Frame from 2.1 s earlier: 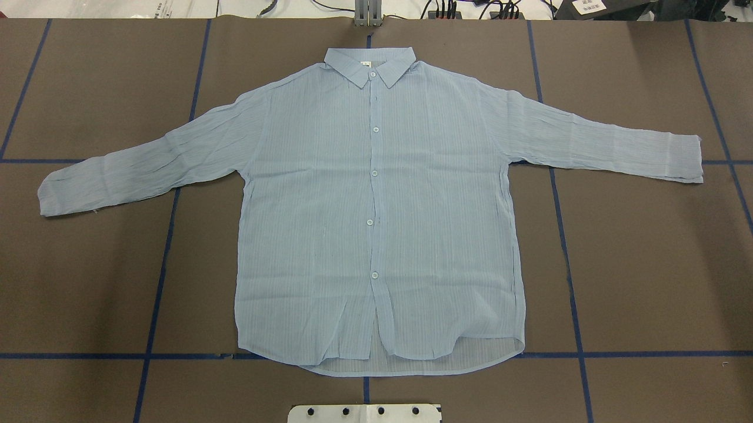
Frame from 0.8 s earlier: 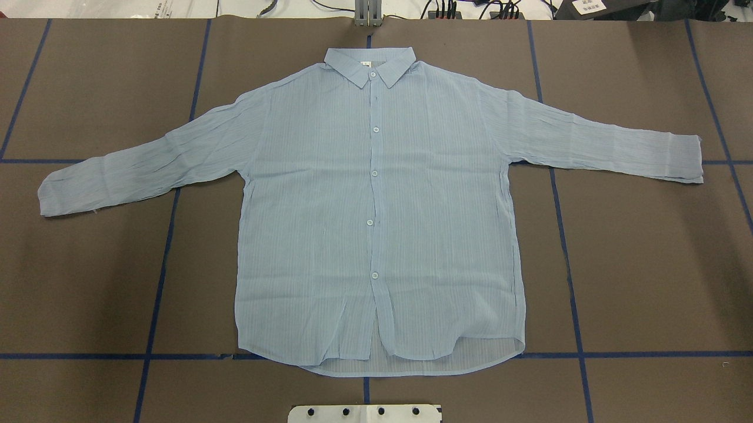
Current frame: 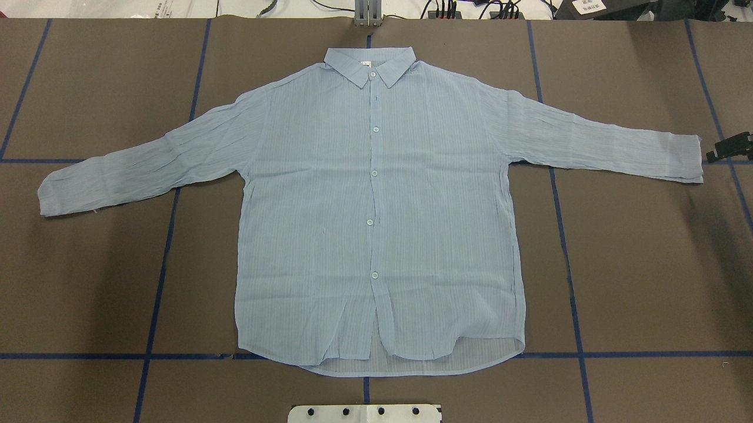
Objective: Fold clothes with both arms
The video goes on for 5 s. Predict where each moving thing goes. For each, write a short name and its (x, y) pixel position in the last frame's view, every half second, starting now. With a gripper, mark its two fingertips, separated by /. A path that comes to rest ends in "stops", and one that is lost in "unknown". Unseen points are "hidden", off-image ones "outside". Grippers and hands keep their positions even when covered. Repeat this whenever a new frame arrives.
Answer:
light blue button-up shirt: (375, 207) (375, 207) (375, 207) (375, 207) (375, 207) (375, 207) (375, 207) (372, 208) (364, 209) (356, 211) (351, 213)
robot's right gripper: (708, 159)/(745, 157) (692, 170)/(726, 167) (687, 177)/(716, 174) (683, 171)/(707, 169) (685, 173)/(710, 170) (690, 173)/(707, 171) (694, 165)/(695, 165) (667, 126)/(668, 126) (584, 65)/(585, 65) (447, 56)/(448, 56) (365, 106)/(366, 106)

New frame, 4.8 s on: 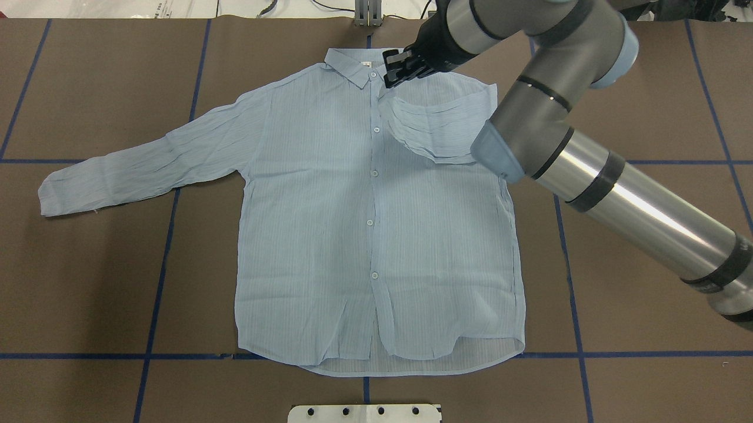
robot's left gripper: outside outside outside outside outside outside outside/(15, 169) (2, 189)/(41, 188) (19, 194)/(53, 194) (29, 194)/(54, 194) (33, 194)/(54, 193)
robot's right gripper: (387, 84)/(388, 84) (328, 130)/(330, 130) (289, 162)/(302, 158) (266, 171)/(307, 162) (337, 157)/(382, 151) (443, 140)/(487, 131) (526, 128)/(568, 116) (565, 127)/(606, 115) stops

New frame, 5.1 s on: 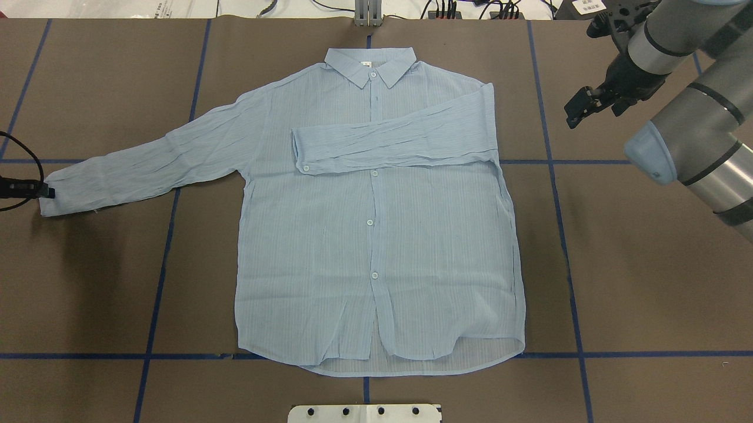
light blue button-up shirt: (351, 214) (351, 214) (351, 214) (352, 214) (356, 214) (363, 215) (371, 216) (377, 217) stops
robot's left gripper: (34, 194)/(54, 194) (39, 192)/(54, 192) (41, 191)/(54, 191) (46, 191)/(50, 191) (60, 180)/(60, 180) (118, 128)/(118, 128) (215, 72)/(215, 72) (281, 36)/(281, 36) (324, 51)/(324, 51) (407, 78)/(407, 78) (425, 109)/(425, 109)
robot's right gripper: (570, 125)/(611, 114) (571, 127)/(613, 115) (573, 128)/(614, 117) (573, 128)/(615, 117) (579, 132)/(621, 121) (603, 138)/(645, 128) (630, 149)/(673, 139) (639, 151)/(682, 142) stops

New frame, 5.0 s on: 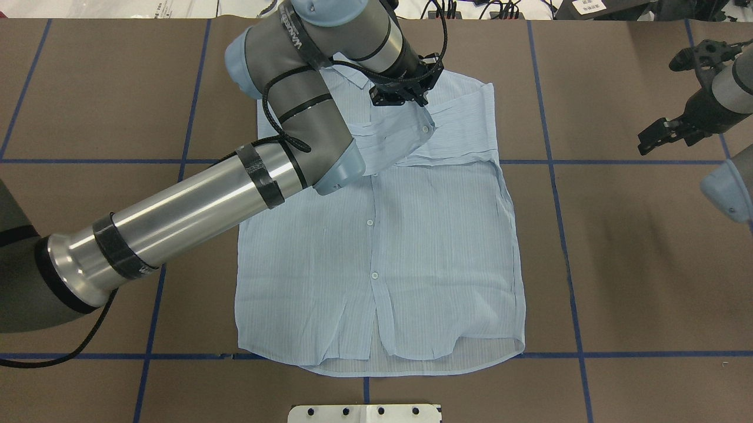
robot's left gripper: (424, 104)/(424, 104) (463, 161)/(465, 161) (435, 177)/(473, 160) (388, 179)/(428, 163) (304, 192)/(348, 183) (251, 207)/(298, 201) (248, 208)/(295, 202) (248, 207)/(295, 201) (249, 207)/(296, 201) (247, 207)/(294, 201) (219, 244)/(265, 236)
robot's right gripper: (641, 151)/(684, 142) (640, 151)/(683, 142) (639, 151)/(682, 143) (605, 159)/(646, 157) (560, 223)/(601, 223) (518, 296)/(561, 297) (509, 331)/(553, 330) (503, 336)/(531, 335) (512, 336)/(531, 336) (522, 337)/(522, 337) (515, 336)/(515, 336)

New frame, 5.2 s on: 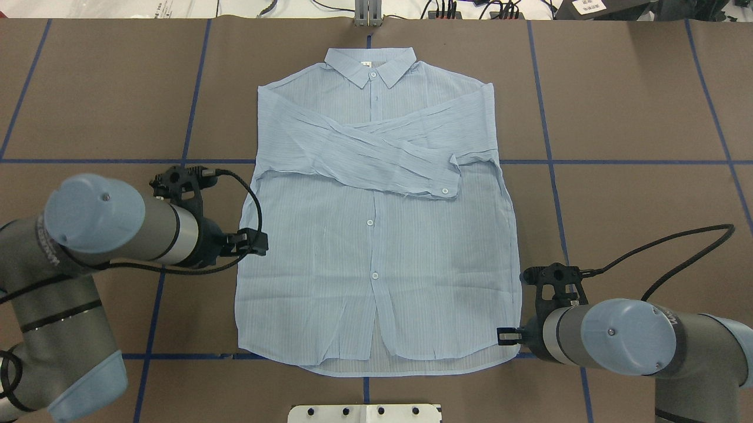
robot's left gripper: (218, 282)/(264, 274) (230, 333)/(271, 324) (233, 337)/(265, 329) (235, 335)/(259, 329) (235, 331)/(252, 327) (247, 331)/(248, 331) (248, 327)/(248, 327) (245, 317)/(245, 317) (242, 313)/(242, 313) (239, 311)/(240, 311) (236, 306)/(236, 306)
robot's right gripper: (513, 335)/(514, 335) (512, 333)/(512, 333) (512, 332)/(512, 332) (512, 332)/(512, 332) (512, 332)/(512, 332) (513, 331)/(513, 331) (516, 317)/(516, 317) (519, 302)/(519, 302) (522, 293)/(523, 293) (525, 288)/(525, 288) (530, 281)/(530, 281)

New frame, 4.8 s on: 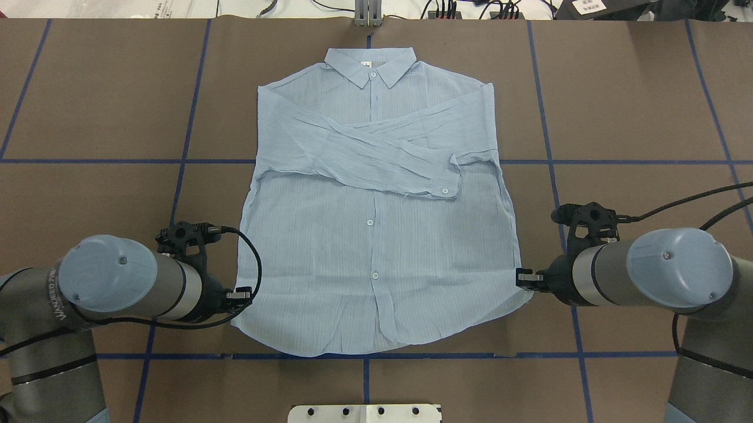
light blue button-up shirt: (378, 210) (376, 207) (376, 205) (376, 182) (376, 161) (376, 145) (376, 136) (377, 131) stops
robot's left gripper: (237, 307)/(238, 307) (235, 306)/(236, 306) (237, 294)/(238, 294) (227, 242)/(228, 242) (229, 189)/(229, 189) (234, 129)/(235, 129) (243, 95)/(243, 94) (246, 90)/(246, 90) (253, 86)/(254, 86) (249, 89)/(249, 88) (244, 91)/(245, 91)
robot's right gripper: (527, 285)/(527, 285) (534, 276)/(534, 276) (534, 263)/(535, 263) (529, 229)/(529, 229) (521, 178)/(522, 178) (514, 124)/(514, 124) (508, 88)/(508, 88) (494, 73)/(494, 73) (503, 72)/(503, 72) (501, 74)/(501, 75) (492, 78)/(493, 78)

